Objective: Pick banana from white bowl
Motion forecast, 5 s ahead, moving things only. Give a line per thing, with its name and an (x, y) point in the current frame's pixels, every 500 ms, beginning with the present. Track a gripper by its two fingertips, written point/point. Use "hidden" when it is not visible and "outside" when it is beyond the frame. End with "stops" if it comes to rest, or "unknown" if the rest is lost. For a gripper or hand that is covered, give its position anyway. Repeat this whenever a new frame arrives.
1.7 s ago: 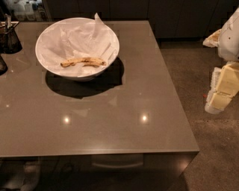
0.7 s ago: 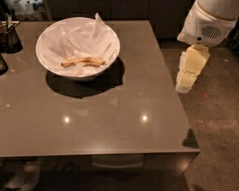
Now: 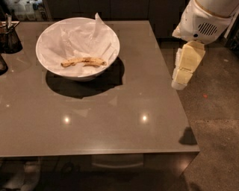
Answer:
robot gripper: (179, 88)/(176, 85) (160, 73)/(157, 71) (148, 67)/(146, 64) (139, 64)/(137, 61) (129, 59)/(128, 56) (119, 54)/(118, 51) (106, 48)/(105, 44) (97, 45)/(95, 42) (94, 49)/(94, 46) (93, 51)/(93, 48) (92, 53)/(92, 49)

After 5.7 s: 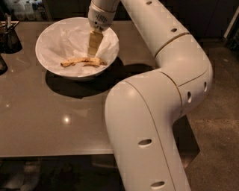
robot gripper: (91, 57)/(91, 52) (91, 60)/(91, 55) (90, 63)/(91, 57) (90, 65)/(91, 58) (90, 67)/(91, 59) (90, 68)/(91, 60) (91, 68)/(91, 61) (91, 67)/(92, 61) (91, 66)/(91, 60) (90, 65)/(91, 59) (90, 62)/(91, 56)

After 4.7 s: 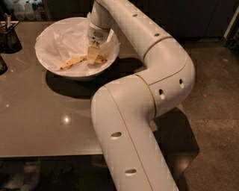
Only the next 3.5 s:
spotted yellow banana: (84, 60) (83, 57) (82, 54) (81, 53) (81, 56) (80, 58) (79, 57) (80, 66)
robot gripper: (90, 64)/(91, 58) (90, 61)/(91, 55) (89, 58)/(90, 52) (89, 57)/(90, 51) (90, 60)/(91, 53) (89, 62)/(90, 56) (88, 61)/(89, 54) (89, 69)/(91, 62)

